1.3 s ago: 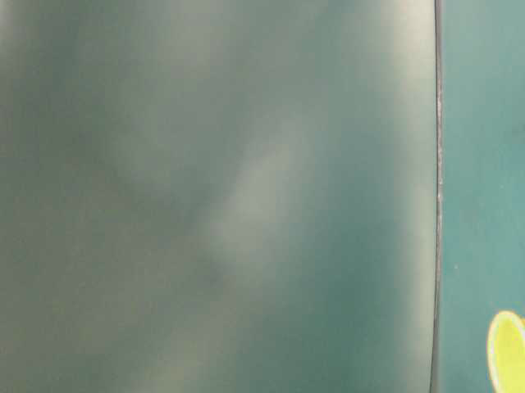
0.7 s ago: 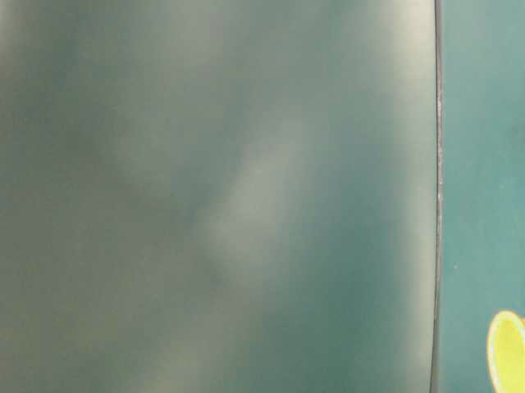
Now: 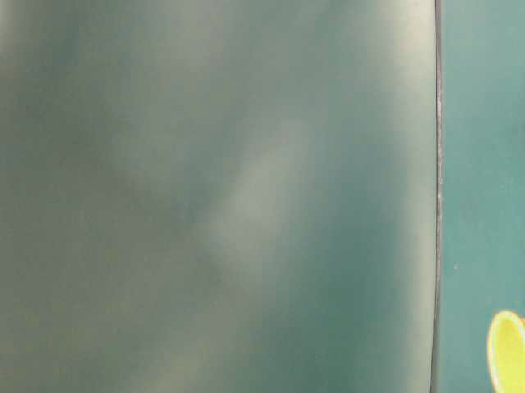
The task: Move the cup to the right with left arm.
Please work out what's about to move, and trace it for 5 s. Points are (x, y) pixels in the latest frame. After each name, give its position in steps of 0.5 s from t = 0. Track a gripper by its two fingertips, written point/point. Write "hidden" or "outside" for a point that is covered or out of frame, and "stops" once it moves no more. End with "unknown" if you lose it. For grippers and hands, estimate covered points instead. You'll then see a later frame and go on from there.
yellow cup: (514, 355) (514, 355) (514, 355) (514, 355) (515, 347) (514, 338) (506, 329) (491, 318) (456, 287) (446, 217) (447, 117)
black robot gripper: outside outside outside (523, 368)/(523, 391) (522, 344)/(523, 366) (519, 327)/(523, 352) (507, 318)/(523, 337) (487, 307)/(515, 320) (450, 277)/(476, 285) (438, 212)/(461, 208) (438, 119)/(464, 100)

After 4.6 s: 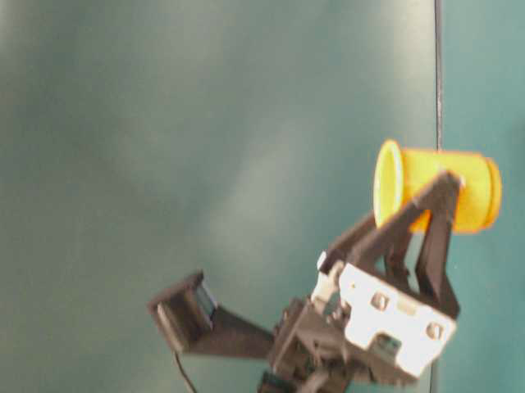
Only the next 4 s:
yellow cup: (437, 188) (448, 91) (451, 29) hidden hidden hidden hidden hidden hidden
black robot gripper: (430, 186)/(451, 178) (439, 94)/(465, 72) (441, 34)/(468, 3) outside outside outside outside outside outside

